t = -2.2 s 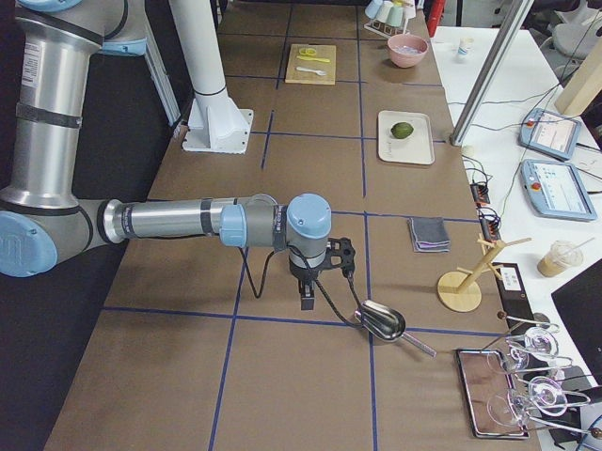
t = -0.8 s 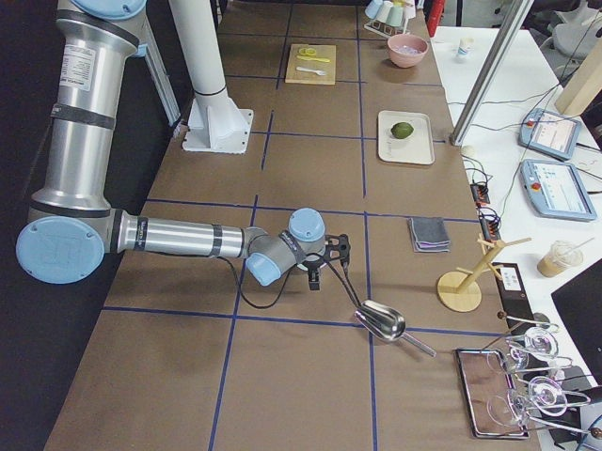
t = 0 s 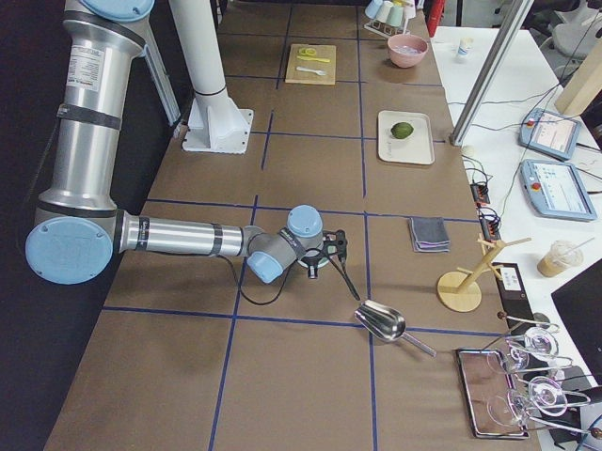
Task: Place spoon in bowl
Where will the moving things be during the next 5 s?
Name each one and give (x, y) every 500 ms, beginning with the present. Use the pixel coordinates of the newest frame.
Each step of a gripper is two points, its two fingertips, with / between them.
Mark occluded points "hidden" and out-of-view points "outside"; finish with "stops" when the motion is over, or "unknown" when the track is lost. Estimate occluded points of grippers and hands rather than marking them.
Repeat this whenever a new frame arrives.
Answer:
light green bowl: (314, 254) (323, 227) (336, 180) (335, 153) (330, 134) (326, 125) stops
robot's left gripper: outside/(332, 2) outside/(332, 2) outside/(332, 2) outside/(332, 2) outside/(332, 2) outside/(332, 2) outside/(332, 2) outside/(332, 2) outside/(333, 3) outside/(340, 2) outside/(347, 3)
robot's right gripper: (314, 266)/(315, 269) (321, 241)/(321, 242) (333, 189)/(333, 190) (330, 149)/(329, 150) (325, 135)/(325, 135) (322, 136)/(322, 137) (320, 137)/(319, 138) (333, 123)/(328, 138) (360, 138)/(360, 156) (369, 187)/(377, 208) (342, 241)/(352, 268)

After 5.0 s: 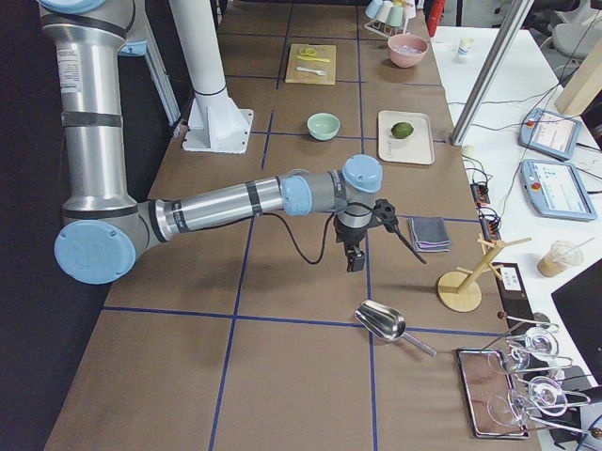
white plastic spoon: (311, 70) (311, 70) (311, 70) (311, 70) (311, 70) (311, 70) (311, 70) (311, 70) (312, 71) (314, 72) (320, 80)
robot's left gripper: outside/(347, 3) (352, 6)/(346, 13) (343, 32)/(338, 39) (332, 52)/(326, 60) (322, 62)/(314, 71) (319, 65)/(311, 73) (317, 66)/(308, 75) (315, 70)/(309, 75) (313, 72)/(311, 74) (313, 73)/(312, 74) (320, 81)/(319, 83)
robot's right gripper: (340, 242)/(351, 269) (311, 265)/(317, 296) (305, 269)/(310, 300) stops

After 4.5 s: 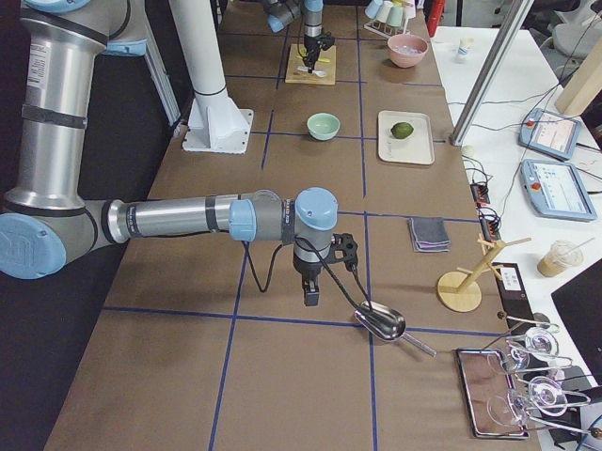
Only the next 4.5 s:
white plastic spoon: (313, 71) (319, 79) (320, 95) (318, 112) (317, 119) stops
robot's left gripper: (313, 73)/(312, 74) (319, 80)/(318, 82) (318, 100)/(318, 101) (317, 115)/(316, 116) (318, 109)/(314, 118) (327, 95)/(322, 105) (349, 56)/(342, 65) (353, 12)/(348, 19) outside/(335, 3) outside/(330, 4)

